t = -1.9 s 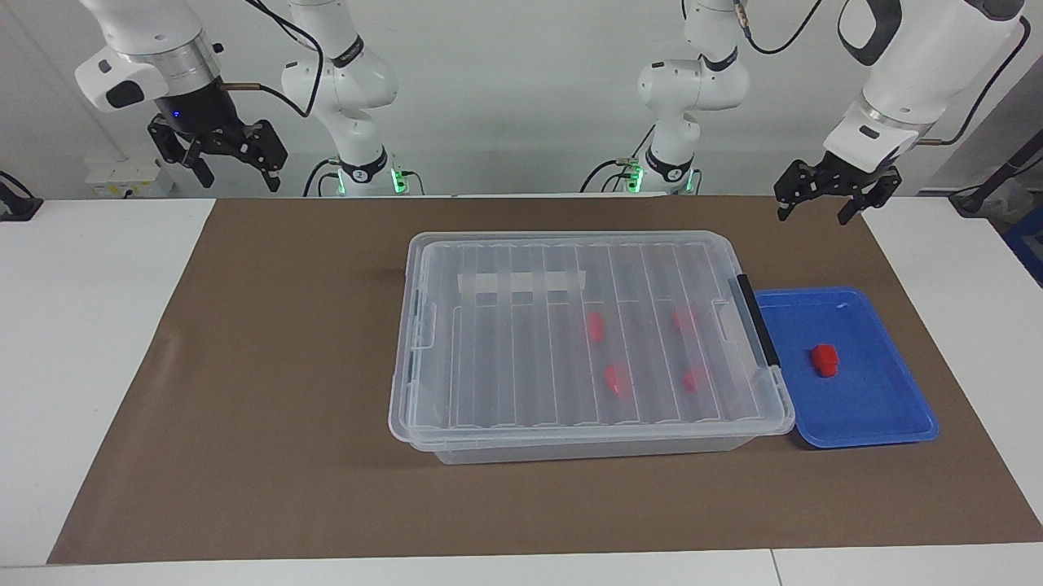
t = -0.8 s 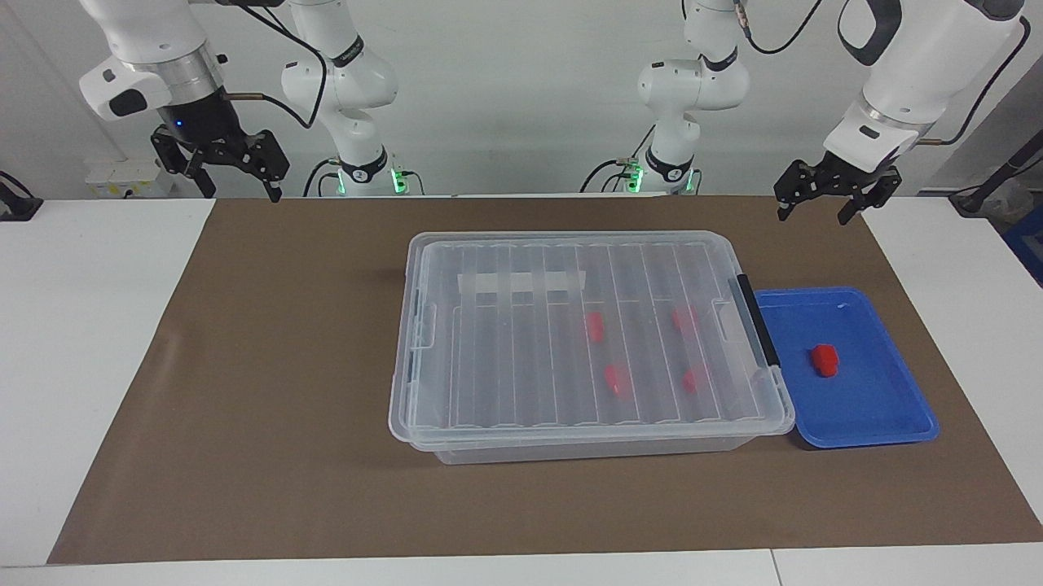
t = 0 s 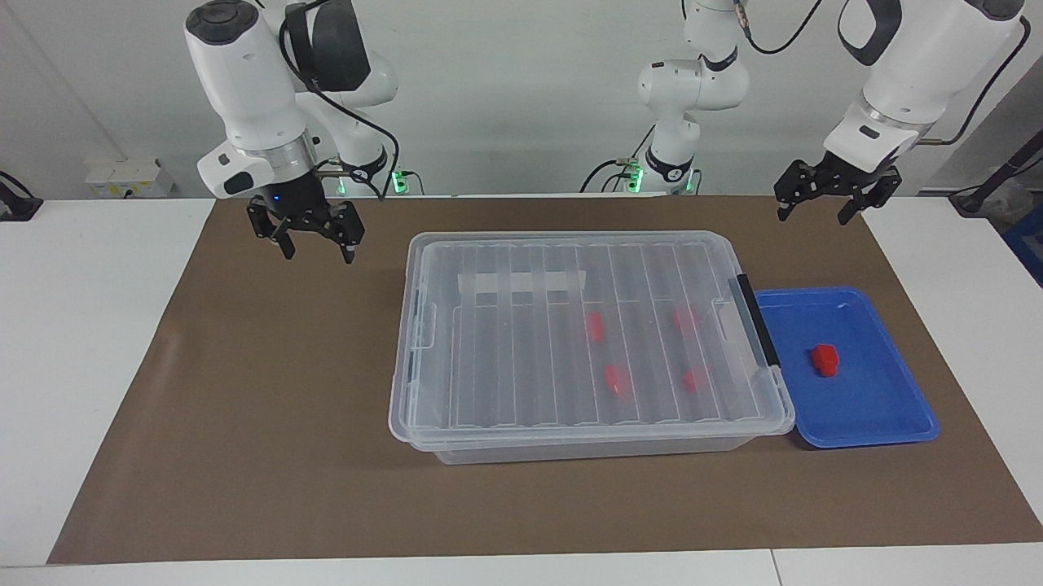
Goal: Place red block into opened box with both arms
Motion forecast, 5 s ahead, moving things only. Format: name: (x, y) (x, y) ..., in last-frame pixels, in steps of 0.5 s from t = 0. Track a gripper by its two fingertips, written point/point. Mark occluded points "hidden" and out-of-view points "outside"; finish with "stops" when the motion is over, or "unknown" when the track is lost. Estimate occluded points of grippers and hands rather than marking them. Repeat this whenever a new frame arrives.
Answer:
clear plastic box lid: (579, 330) (579, 330) (579, 330) (579, 330) (574, 331) (531, 332) (491, 331) (457, 329) (440, 328) stops
robot's left gripper: (785, 216)/(841, 219) (785, 216)/(841, 219) (785, 216)/(841, 219) (812, 216)/(867, 216) (816, 216)/(871, 216) (827, 224)/(883, 223) (840, 282)/(890, 277) (820, 325)/(864, 319) (806, 340)/(848, 336) (799, 346)/(843, 346) (794, 350)/(836, 352)
robot's right gripper: (295, 256)/(349, 261) (351, 291)/(404, 295) (358, 296)/(409, 299) (365, 300)/(416, 301) (361, 298)/(412, 298) (317, 305)/(370, 300) (282, 307)/(336, 297) (255, 312)/(307, 293) (236, 315)/(287, 290) (236, 302)/(290, 279) (250, 241)/(310, 240)

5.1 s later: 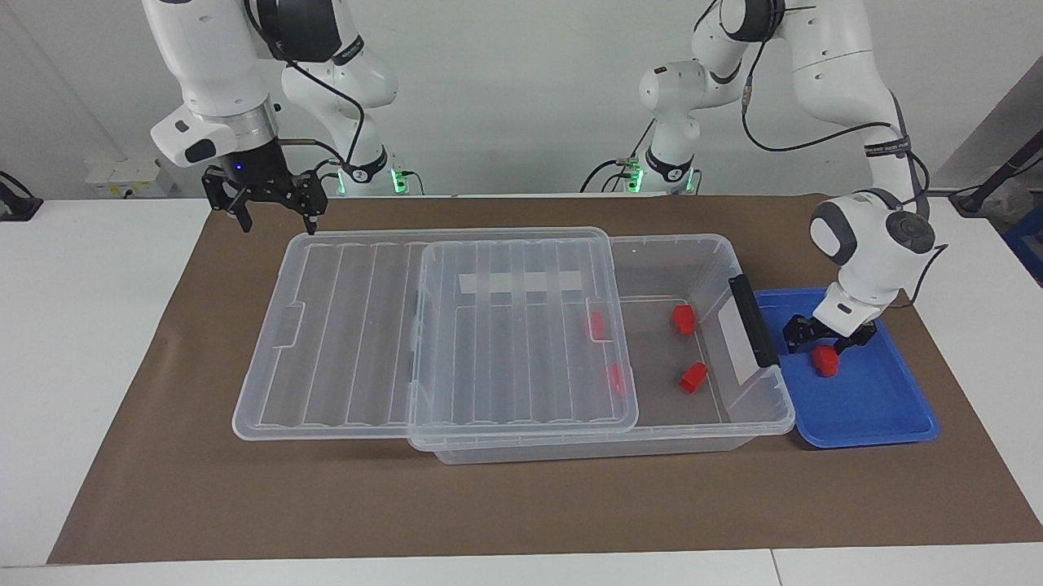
red block: (825, 360) (817, 363) (820, 359) (829, 348) (841, 294) (759, 293) (688, 303) (652, 311) (642, 328) stops
robot's left gripper: (794, 351)/(836, 352) (803, 354)/(824, 354) (805, 354)/(821, 354) (817, 338)/(834, 339) (832, 280)/(850, 280) (737, 282)/(753, 278) (668, 297)/(683, 292) (639, 306)/(652, 301) (627, 325)/(640, 321) (628, 329)/(642, 324) (627, 330)/(657, 319)
robot's right gripper: (250, 227)/(310, 230) (234, 188)/(294, 196) (235, 199)/(294, 207) (239, 202)/(299, 209) (243, 202)/(302, 208) (242, 198)/(302, 204) (243, 199)/(302, 205) (244, 203)/(303, 209) (245, 203)/(304, 209) (233, 223)/(291, 229) (194, 254)/(251, 259)

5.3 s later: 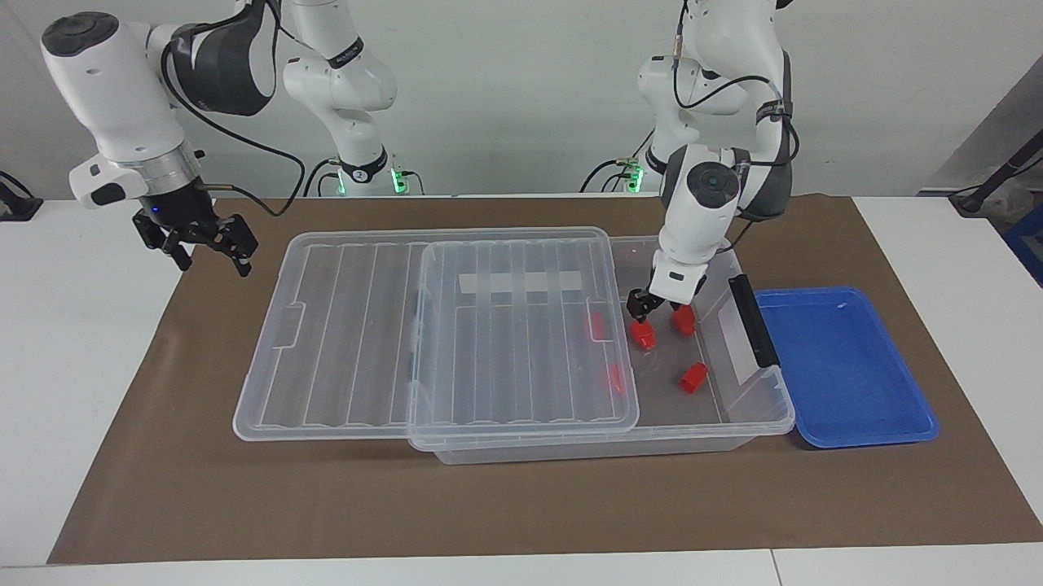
clear plastic box lid: (440, 329) (440, 329) (440, 329) (440, 329) (448, 329) (486, 331) (513, 332) (538, 331) (560, 330) (573, 330) (579, 330)
robot's left gripper: (642, 320)/(674, 307) (680, 292)/(721, 277) (772, 259)/(821, 252) (815, 249)/(865, 246) (819, 243)/(871, 240) (830, 229)/(884, 230) (809, 221)/(865, 224) (792, 209)/(850, 214) stops
robot's right gripper: (188, 267)/(244, 273) (193, 291)/(242, 297) (210, 313)/(223, 314) (223, 331)/(224, 331) (262, 334)/(262, 334) (300, 337)/(301, 337) (331, 335)/(332, 334) (360, 332)/(361, 332) (381, 328)/(381, 328) (386, 327)/(387, 327) (397, 324)/(398, 324)

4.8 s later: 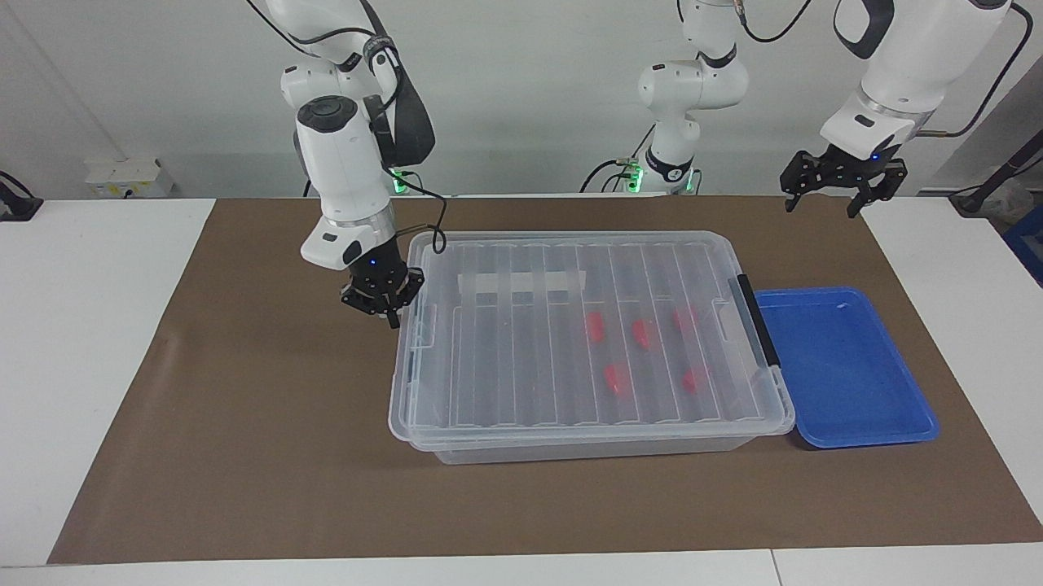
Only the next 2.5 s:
robot's right gripper: (395, 325)/(396, 324) (384, 319)/(385, 319) (289, 286)/(301, 286) (243, 224)/(301, 229) (240, 209)/(301, 214) (244, 207)/(305, 212)

